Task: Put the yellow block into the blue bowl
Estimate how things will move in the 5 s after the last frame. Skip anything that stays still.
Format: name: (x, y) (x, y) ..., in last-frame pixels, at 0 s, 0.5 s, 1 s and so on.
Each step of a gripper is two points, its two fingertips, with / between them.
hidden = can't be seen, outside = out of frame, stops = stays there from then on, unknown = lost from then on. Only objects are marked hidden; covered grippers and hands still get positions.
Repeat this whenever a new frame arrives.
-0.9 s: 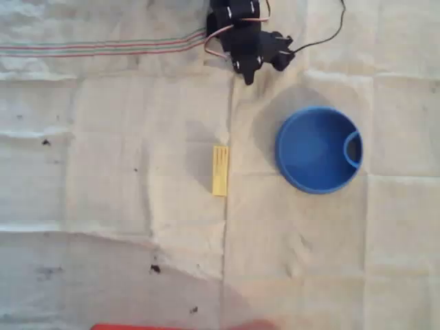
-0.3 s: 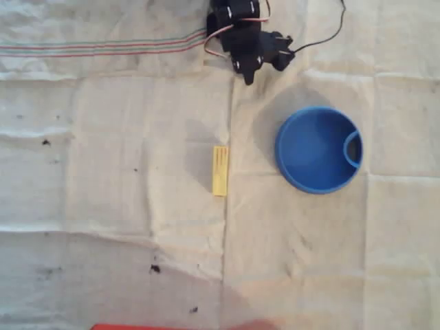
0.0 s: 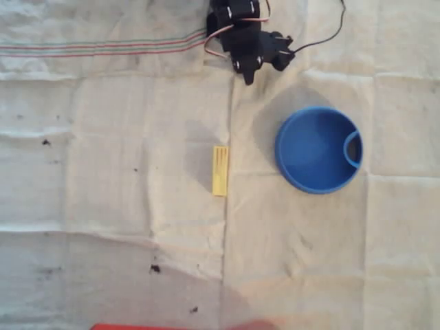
gripper: (248, 81)/(248, 81) (248, 81)/(248, 81) (254, 90)/(254, 90) (259, 109)/(261, 112) (231, 137)/(237, 138) (216, 144)/(238, 143) (211, 147)/(245, 147) (204, 162)/(237, 163) (204, 171)/(236, 171) (214, 169)/(246, 168) (216, 170)/(222, 169)

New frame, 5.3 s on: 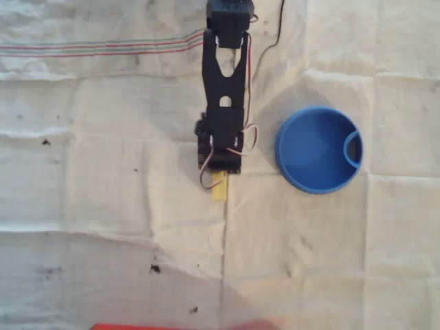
yellow block: (219, 175) (257, 180) (305, 160) (319, 146) (316, 146) stops
gripper: (216, 174)/(222, 174) (241, 188)/(247, 189) (307, 149)/(313, 149) (314, 143)/(324, 143) (318, 143)/(338, 142) (308, 103)/(308, 103) (293, 71)/(293, 71) (254, 95)/(254, 95) (240, 96)/(240, 96) (237, 87)/(237, 87) (237, 87)/(237, 87)

